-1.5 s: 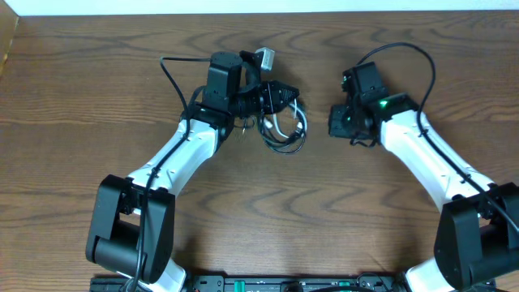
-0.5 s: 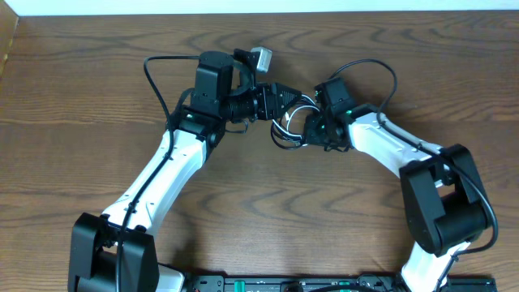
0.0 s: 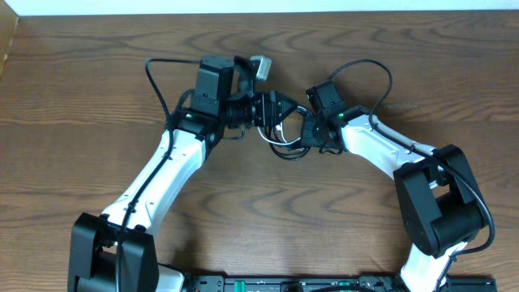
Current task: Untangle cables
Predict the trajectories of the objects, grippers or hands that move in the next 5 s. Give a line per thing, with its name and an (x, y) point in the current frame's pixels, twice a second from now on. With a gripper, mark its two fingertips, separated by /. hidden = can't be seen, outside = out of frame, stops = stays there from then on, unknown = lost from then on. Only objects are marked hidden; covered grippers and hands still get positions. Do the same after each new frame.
white cable: (284, 127) (309, 134) (333, 140) (352, 132) (368, 136) (355, 137) (336, 134) stops
thin black cable: (289, 134) (309, 140) (328, 146) (349, 141) (363, 144) (346, 141) (328, 132) stops
thick black cable: (291, 132) (313, 137) (336, 142) (361, 137) (376, 139) (361, 137) (348, 136) (353, 143) (354, 146) stops
left gripper: (298, 102)/(298, 106) (295, 112)/(295, 116) (293, 122)/(293, 125) (293, 122)/(293, 125) (293, 122)/(293, 125) (293, 123)/(293, 126) (291, 122)/(291, 126) (282, 117)/(282, 120) (275, 115)/(275, 118) (269, 115)/(269, 118) (265, 116)/(265, 119)
right gripper: (304, 130)/(304, 134) (324, 123)/(324, 127) (343, 116)/(343, 120) (384, 116)/(384, 120) (381, 117)/(381, 121) (348, 109)/(348, 115) (350, 108)/(350, 119) (343, 108)/(343, 121) (333, 111)/(333, 124) (321, 115)/(321, 128) (313, 119)/(314, 130)

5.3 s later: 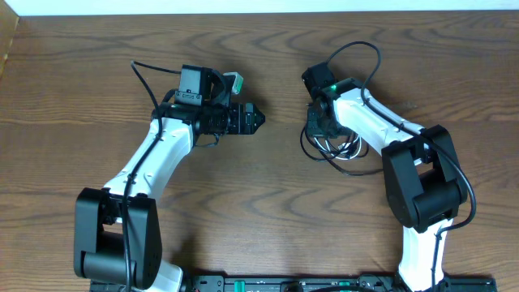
white cable: (336, 135) (328, 130) (324, 127) (323, 126) (323, 126) (324, 126) (328, 126) (313, 130) (281, 128) (262, 125) (261, 125)
thin black cable: (328, 135) (323, 133) (319, 129) (318, 127) (319, 127) (319, 127) (323, 129) (307, 133) (277, 131) (260, 131) (258, 136)
thick black cable: (351, 147) (344, 136) (337, 132) (335, 130) (335, 130) (335, 130) (337, 130) (323, 135) (290, 132) (270, 129) (269, 134)
left gripper: (265, 117)/(265, 120) (266, 118)/(266, 122) (284, 124)/(283, 127) (299, 129)/(298, 133) (307, 129)/(305, 137) (304, 124)/(300, 139) (306, 130)/(304, 137) (297, 129)/(295, 134) (281, 118)/(280, 122) (268, 108)/(268, 112) (263, 106)/(265, 109)
right gripper: (314, 124)/(315, 129) (317, 105)/(317, 110) (339, 101)/(339, 106) (351, 99)/(351, 104) (355, 100)/(355, 105) (356, 101)/(356, 105) (357, 100)/(357, 109) (360, 99)/(360, 110) (343, 112)/(342, 126) (316, 121)/(316, 133) (292, 122)/(292, 133)

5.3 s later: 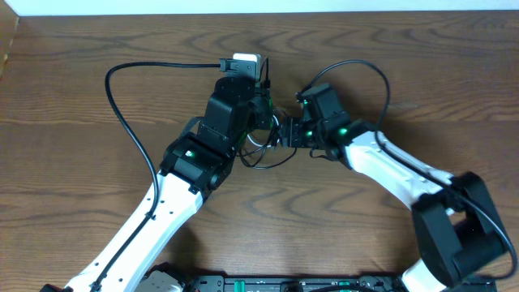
white cable: (263, 128) (278, 130) (315, 137) (329, 138) stops
thin black cable: (258, 140) (271, 140) (306, 144) (321, 146) (321, 146) (321, 146) (320, 146) (321, 146) stops
thick black cable: (270, 138) (287, 138) (340, 141) (355, 144) (351, 144) (348, 144) (345, 144) stops
left gripper: (263, 108)/(265, 110) (259, 106)/(262, 110) (240, 97)/(243, 108) (235, 98)/(236, 110) (264, 111)/(262, 125) (293, 125)/(288, 140) (318, 136)/(309, 152) (320, 141)/(310, 156) (323, 146)/(312, 159) (323, 149)/(316, 158) (318, 150)/(314, 155)
right gripper: (278, 125)/(278, 137) (305, 139)/(305, 144) (381, 129)/(380, 133) (403, 131)/(401, 135) (392, 131)/(391, 135) (381, 131)/(380, 135) (373, 131)/(372, 135) stops

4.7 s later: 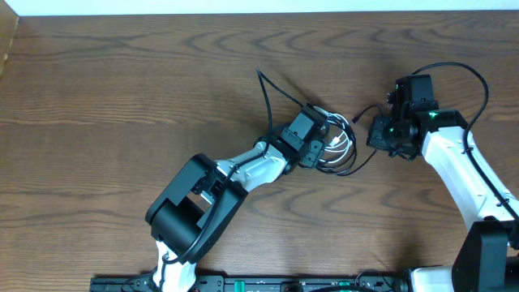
white cable: (331, 138) (328, 137) (310, 135) (302, 136) (302, 136) (302, 136) (302, 136) (302, 137) (318, 131) (346, 118) (354, 114)
thin black cable: (327, 146) (324, 146) (304, 149) (297, 147) (297, 147) (297, 147) (297, 147) (299, 148) (322, 145) (353, 137) (358, 136)
thick black cable: (345, 144) (343, 141) (334, 139) (333, 142) (322, 142) (318, 143) (316, 144) (317, 144) (325, 129) (337, 99) (352, 97)
left gripper: (324, 150)/(317, 158) (315, 149)/(312, 153) (307, 132)/(304, 136) (277, 113)/(274, 121) (276, 113)/(271, 123) (267, 116)/(262, 126) (261, 118)/(257, 128) (265, 122)/(262, 132) (274, 125)/(272, 134) (301, 129)/(300, 133) (325, 135)/(324, 138)
right gripper: (371, 131)/(371, 135) (371, 131)/(370, 135) (372, 130)/(371, 134) (379, 130)/(379, 134) (353, 131)/(352, 136) (332, 138)/(332, 148) (318, 142)/(318, 156) (317, 143)/(317, 151) (323, 117)/(323, 122) (340, 77)/(340, 82) (358, 69)/(358, 74)

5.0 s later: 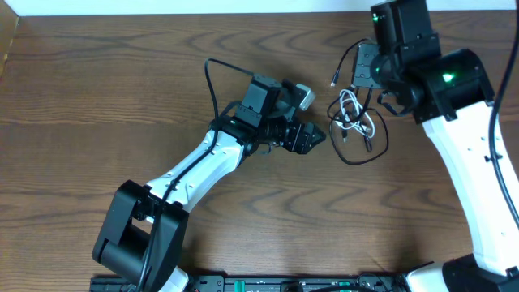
white cable: (354, 114) (358, 116) (358, 116) (359, 117) (359, 118) (351, 122) (351, 111) (340, 121) (316, 151) (338, 147) (367, 149)
thin black cable: (358, 136) (358, 140) (358, 140) (359, 140) (359, 141) (342, 145) (296, 124) (240, 111) (191, 115) (156, 112) (84, 114)
thick black cable: (352, 97) (357, 97) (357, 97) (358, 97) (358, 98) (361, 100) (387, 94) (411, 107) (422, 138) (427, 145) (448, 161)
left gripper: (325, 135)/(324, 138) (336, 131)/(335, 134) (340, 133)/(337, 139) (343, 134)/(339, 143) (349, 143)/(346, 147) (317, 138)/(316, 142) (257, 107)/(256, 111) (188, 85)/(188, 89) (126, 81)/(126, 85) (88, 83)/(89, 87) (58, 91)/(60, 94)
right gripper: (358, 69)/(358, 74) (367, 70)/(367, 75) (367, 70)/(367, 75) (369, 70)/(368, 75) (369, 71)/(368, 76) (379, 74)/(379, 79) (425, 73)/(424, 78) (470, 75)/(469, 80) (500, 82)/(499, 86) outside outside

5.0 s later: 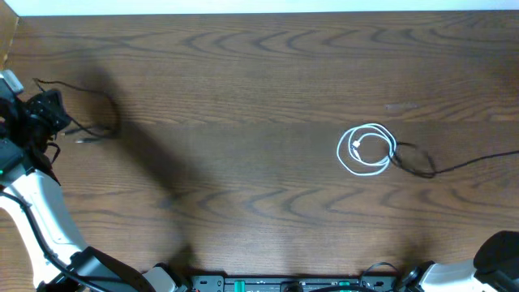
white cable: (367, 149) (380, 156) stops
thin black cable: (84, 114) (110, 116) (166, 105) (215, 111) (263, 117) (269, 127) (264, 138) (262, 144) (259, 138) stops
thick black cable: (448, 161) (435, 146) (410, 138) (389, 149) (368, 159) (364, 161) stops
left gripper: (58, 91)/(60, 94) (118, 74)/(120, 78) (185, 75)/(186, 79) (235, 87)/(235, 91) (285, 100)/(285, 103) (296, 102)/(295, 106) (296, 103)/(296, 107) (285, 95)/(284, 101) (225, 89)/(225, 95) (218, 91)/(218, 97) (219, 93)/(219, 99)
right gripper: outside (474, 70)/(472, 75) (395, 53)/(394, 58) (378, 61)/(377, 69) (360, 70)/(360, 81) (340, 93)/(342, 104) (319, 120)/(324, 129) (309, 135)/(315, 143) (276, 157)/(286, 166) (272, 174)/(285, 182) (267, 179)/(280, 186)

